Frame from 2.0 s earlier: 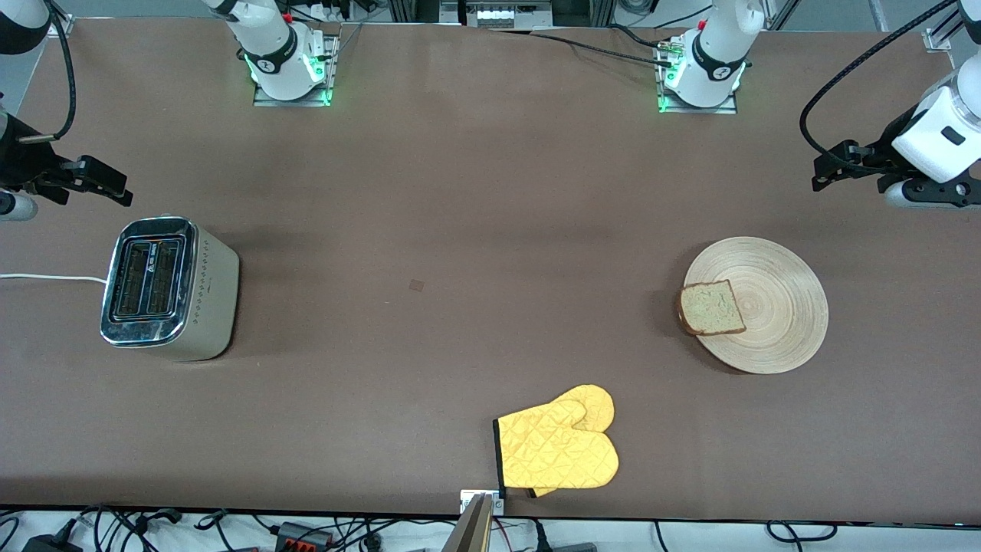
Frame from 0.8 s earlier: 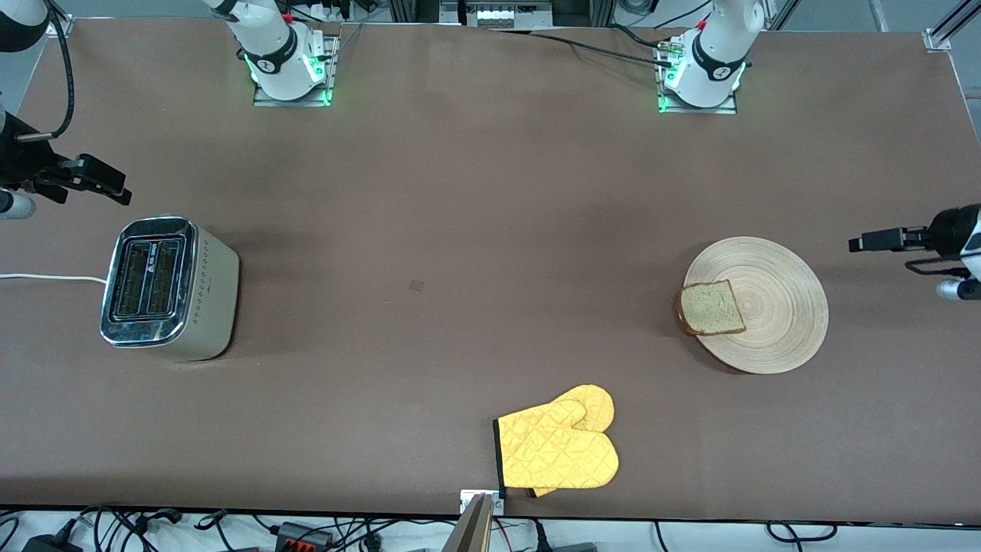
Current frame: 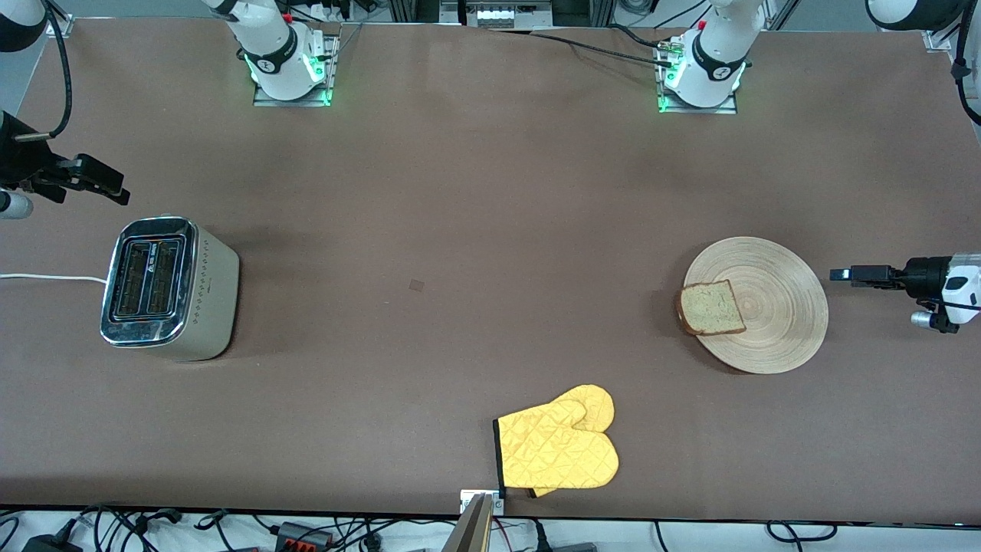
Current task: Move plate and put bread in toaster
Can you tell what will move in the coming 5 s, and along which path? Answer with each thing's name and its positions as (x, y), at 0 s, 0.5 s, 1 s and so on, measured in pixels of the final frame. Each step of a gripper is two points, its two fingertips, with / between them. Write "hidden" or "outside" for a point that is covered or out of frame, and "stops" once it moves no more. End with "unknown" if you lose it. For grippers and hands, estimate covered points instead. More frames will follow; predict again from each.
round wooden plate: (754, 305) (754, 305) (754, 305) (747, 304) (715, 303) (642, 298) (568, 290) (525, 288) (482, 285) (455, 284) (456, 284)
slice of bread: (711, 308) (711, 308) (711, 308) (700, 309) (665, 306) (594, 297) (518, 288) (476, 286) (434, 285) (408, 284) (409, 284)
robot's left gripper: (831, 275)/(850, 281) (811, 283)/(827, 290) (801, 287)/(812, 291) (796, 288)/(800, 289) (773, 288)/(773, 289) (700, 284)/(700, 285) (592, 275)/(593, 276) (526, 265)/(528, 266) (506, 269)/(509, 270) (509, 271)/(513, 272) (518, 276)/(535, 283)
robot's right gripper: (65, 196)/(124, 198) (65, 196)/(124, 198) (67, 197)/(125, 199) (69, 198)/(128, 201) (100, 216)/(156, 216) (174, 229)/(223, 228) (218, 255)/(264, 252) (253, 265)/(297, 261) (256, 265)/(300, 261) (282, 264)/(322, 262) (311, 269)/(348, 267)

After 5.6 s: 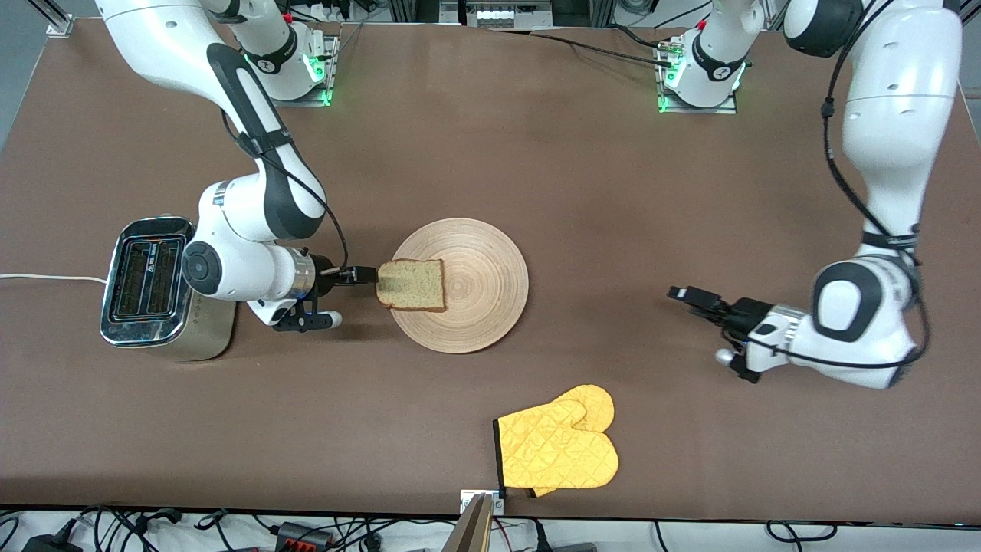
slice of bread: (411, 285) (411, 285) (411, 285) (411, 288) (411, 291) (400, 293) (315, 283) (230, 273) (149, 264) (134, 268) (145, 269)
robot's left gripper: (671, 290)/(690, 306) (766, 287)/(803, 312) (812, 231)/(865, 262) (809, 212)/(873, 234) (791, 180)/(845, 192) (792, 184)/(848, 191) stops
robot's right gripper: (337, 277)/(374, 274) (351, 275)/(387, 272) (354, 280)/(390, 277) (361, 280)/(395, 276) (375, 280)/(387, 279) (378, 286)/(382, 285) (308, 281)/(312, 280) (203, 263)/(208, 263) (102, 247)/(107, 248) (86, 252)/(92, 253) (99, 250)/(104, 250)

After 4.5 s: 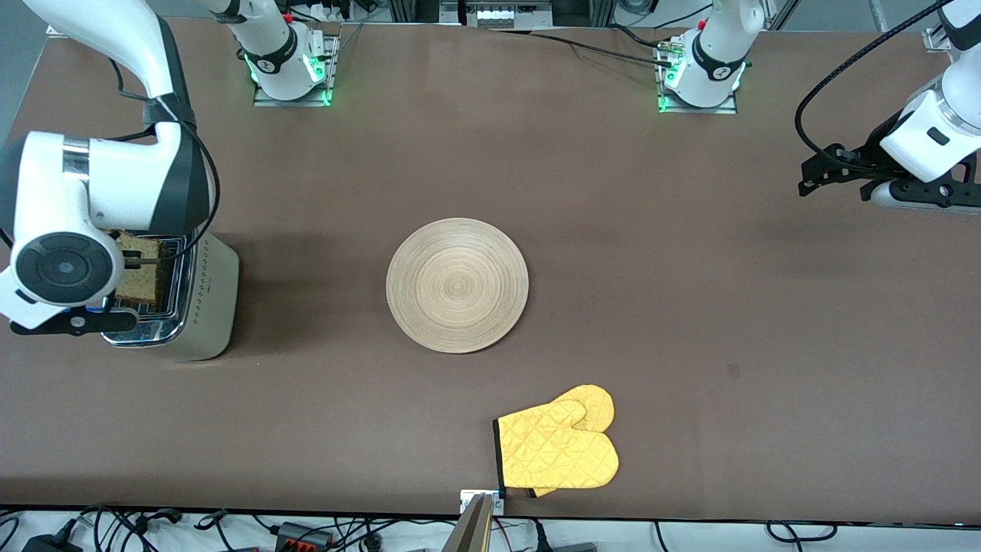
slice of bread: (133, 268) (144, 268) (148, 271) stops
robot's right gripper: (84, 252)/(89, 252) (98, 250)/(104, 250) (102, 251)/(107, 251) (107, 260)/(112, 260) (92, 263)/(129, 263) (82, 265)/(149, 266) (119, 264)/(184, 265) (117, 273)/(177, 278) (52, 276)/(109, 287) (37, 265)/(95, 274) (57, 243)/(114, 250)

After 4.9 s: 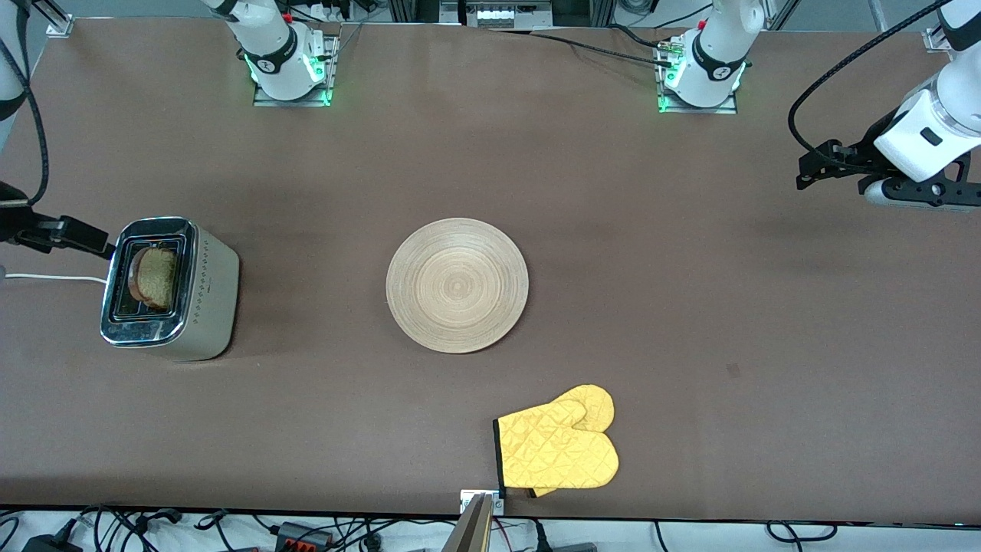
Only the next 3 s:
robot's right gripper: (52, 246)/(110, 253) (72, 216)/(128, 222) (73, 203)/(129, 208) stops

